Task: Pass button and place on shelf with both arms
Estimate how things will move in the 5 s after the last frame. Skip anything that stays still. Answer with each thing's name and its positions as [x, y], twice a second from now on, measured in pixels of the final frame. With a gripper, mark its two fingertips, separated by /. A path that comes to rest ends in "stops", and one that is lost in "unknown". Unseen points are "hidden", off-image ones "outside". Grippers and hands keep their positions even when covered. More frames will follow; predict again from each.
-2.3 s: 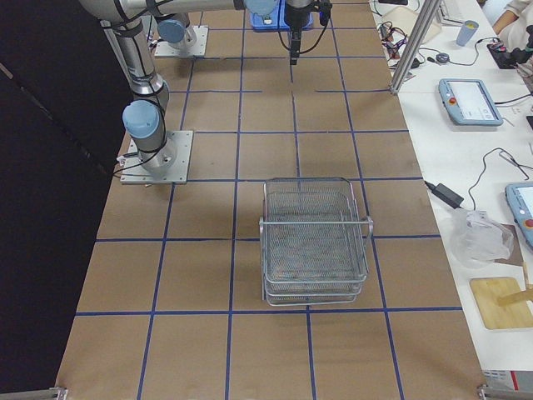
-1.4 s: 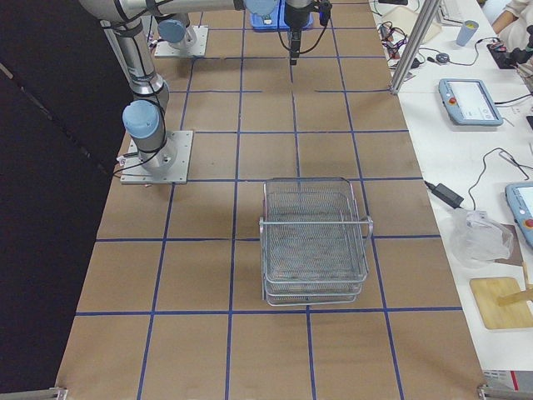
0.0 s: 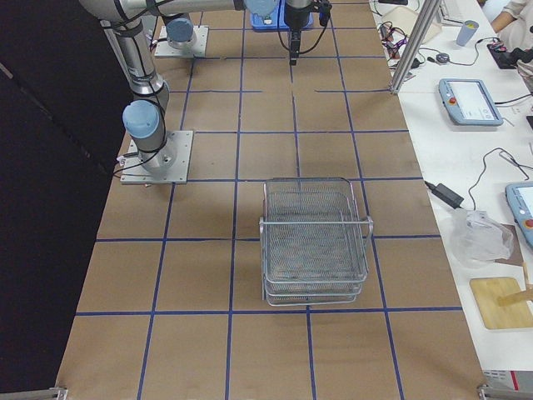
robot's left gripper: outside outside outside outside outside [286, 7]/[301, 6] [285, 12]/[300, 11] [282, 13]/[297, 13] [282, 14]/[297, 13] stops

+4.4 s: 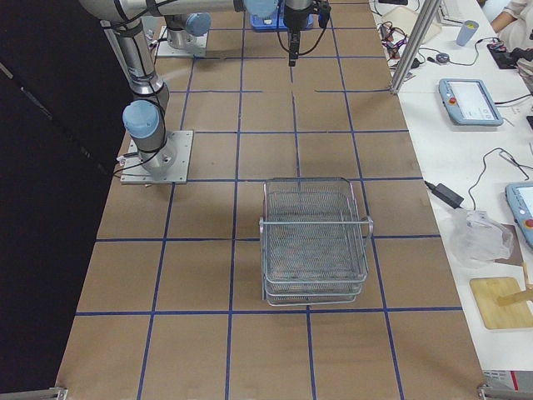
robot's left gripper: [282, 15]/[297, 14] [284, 16]/[297, 15] [286, 17]/[293, 17] [288, 12]/[295, 11] [295, 9]/[303, 8] [299, 15]/[307, 15] [294, 24]/[303, 24] [292, 35]/[302, 36] [289, 41]/[299, 41] stops
robot's right gripper: [292, 48]/[292, 65] [292, 48]/[292, 65] [292, 48]/[292, 65] [292, 48]/[292, 65] [292, 49]/[293, 66] [291, 50]/[296, 67] [289, 53]/[301, 69] [284, 52]/[304, 64] [282, 52]/[307, 58] [282, 48]/[306, 50] [278, 44]/[302, 45]

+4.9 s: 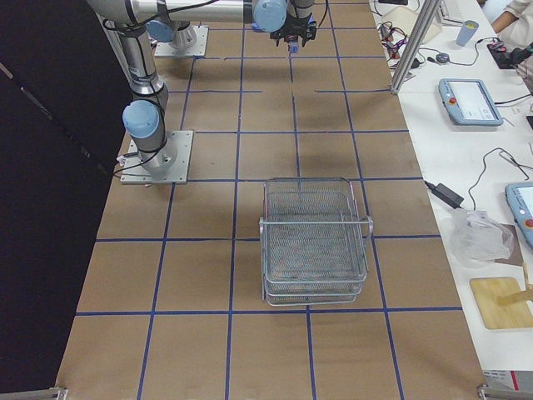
red-capped push button with blue base: [293, 47] [293, 47] [292, 47] [291, 47] [291, 47] [291, 46] [291, 45] [294, 53] [300, 72] [307, 90] [308, 123]
robot's left gripper: [287, 42]/[297, 43] [286, 42]/[297, 42] [286, 41]/[297, 41] [286, 40]/[296, 40] [286, 39]/[296, 40] [286, 38]/[297, 38] [287, 37]/[297, 38] [286, 35]/[300, 35] [283, 31]/[307, 30] [295, 19]/[315, 18] outside
robot's right gripper: [278, 44]/[302, 45] [279, 45]/[303, 46] [279, 43]/[301, 43] [283, 45]/[296, 45] [284, 45]/[295, 44] [284, 45]/[295, 44] [285, 44]/[295, 43] [285, 44]/[295, 43] [286, 47]/[297, 46] [297, 73]/[308, 73] [308, 133]/[320, 133]

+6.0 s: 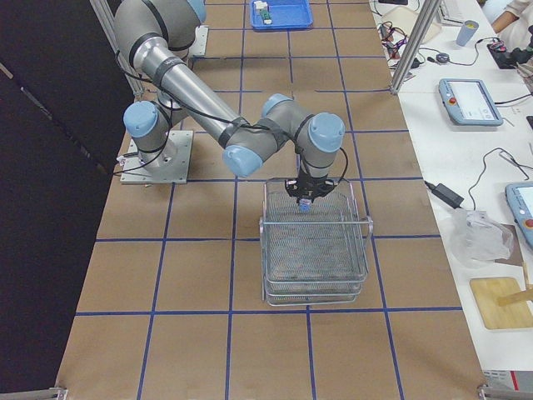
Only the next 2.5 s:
robot's right gripper: [296, 200]/[311, 200] [295, 169]/[324, 171] [292, 98]/[320, 102] [289, 56]/[311, 64] [296, 48]/[309, 62] [300, 47]/[303, 64]

